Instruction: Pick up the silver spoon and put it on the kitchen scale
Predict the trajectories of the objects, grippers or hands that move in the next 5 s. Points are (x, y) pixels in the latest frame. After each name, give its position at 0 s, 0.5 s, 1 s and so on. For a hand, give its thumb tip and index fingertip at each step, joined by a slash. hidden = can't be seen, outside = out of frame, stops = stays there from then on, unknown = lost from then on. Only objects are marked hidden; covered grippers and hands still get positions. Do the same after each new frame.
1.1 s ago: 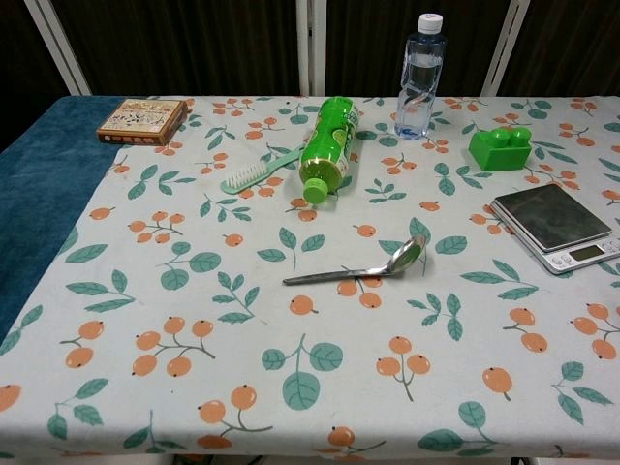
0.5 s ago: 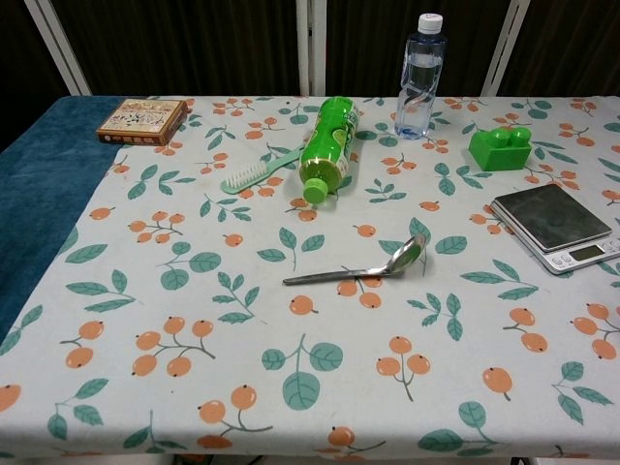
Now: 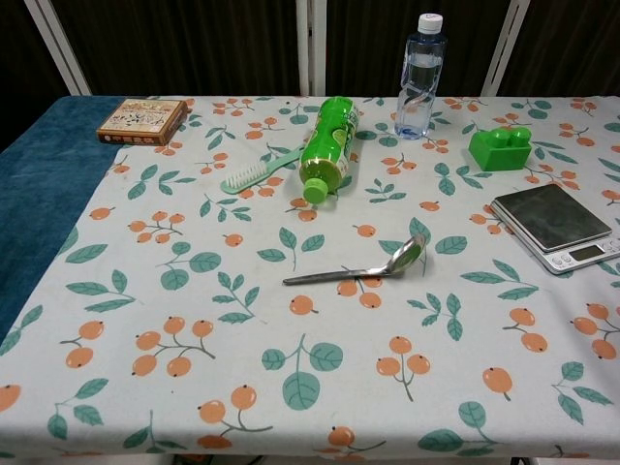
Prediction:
silver spoon: (366, 268) (366, 268) (366, 268) (366, 268) (366, 268) (366, 268) (366, 268) (362, 268) (363, 264) (399, 215) (531, 173)
robot hand: outside (618, 260)/(618, 240) (606, 270)/(569, 248) (596, 277)/(558, 260) (593, 281)/(553, 262) (573, 256)/(530, 218) (477, 257)/(426, 178) (414, 263)/(369, 217) (408, 257)/(395, 246) (445, 210)/(441, 203) (574, 177)/(570, 170)

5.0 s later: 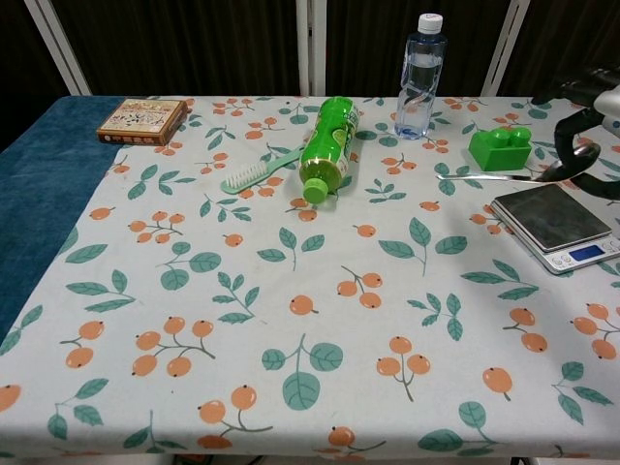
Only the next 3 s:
silver spoon: (531, 173) (573, 180) (555, 201) (560, 206) (558, 211) stops
robot hand: (574, 177)/(570, 170) (618, 187)/(613, 179) (593, 205)/(588, 197) (598, 209)/(593, 201) (604, 213)/(581, 190) outside outside

